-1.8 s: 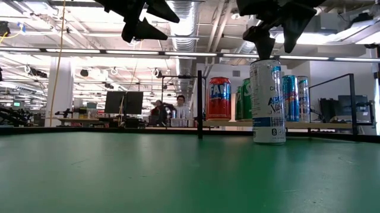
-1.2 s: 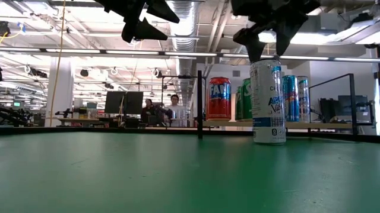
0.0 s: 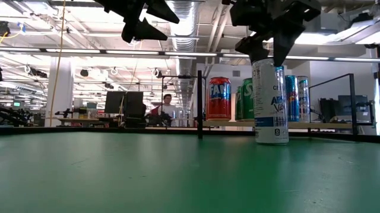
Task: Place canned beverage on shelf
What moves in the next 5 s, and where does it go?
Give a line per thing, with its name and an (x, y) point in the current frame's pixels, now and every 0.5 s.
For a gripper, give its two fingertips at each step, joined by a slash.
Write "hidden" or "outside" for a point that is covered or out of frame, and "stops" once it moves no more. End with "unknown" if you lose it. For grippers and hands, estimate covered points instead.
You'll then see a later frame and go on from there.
white Celsius can: (270, 101) (284, 76) (302, 67) (312, 67) (311, 74) (316, 78) (317, 88) (317, 94) stops
robot's left gripper: (168, 37)/(178, 22) (168, 37)/(178, 21) (169, 35)/(180, 17) (171, 32)/(181, 12) stops
robot's right gripper: (274, 73)/(256, 81) (285, 50)/(272, 60) (315, 34)/(307, 44) (313, 46)/(309, 53) (311, 54)/(308, 60) (314, 61)/(313, 65) (307, 69)/(307, 71) (313, 79)/(313, 81) (311, 80)/(311, 83) (313, 80)/(313, 83) (314, 82)/(314, 83)

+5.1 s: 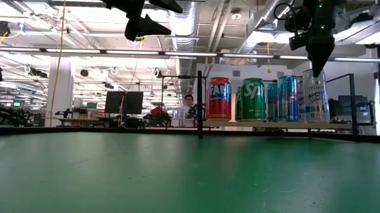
robot's left gripper: (172, 31)/(181, 12) (172, 31)/(181, 12) (172, 31)/(181, 12) (167, 19)/outside (154, 22)/(157, 3) (139, 41)/(141, 22) (114, 48)/(114, 34) (107, 62)/(106, 49) (106, 67)/(105, 58) (105, 61)/(104, 60) (101, 68)/(101, 68)
robot's right gripper: (315, 82)/(315, 83) (317, 82)/(317, 82) (312, 64)/(313, 64) (282, 4)/(282, 18) (274, 3)/(272, 8) (270, 41)/(270, 41) (272, 55)/(272, 55) (268, 67)/(268, 67) (282, 67)/(282, 68) (299, 86)/(298, 87) (301, 94)/(301, 95)

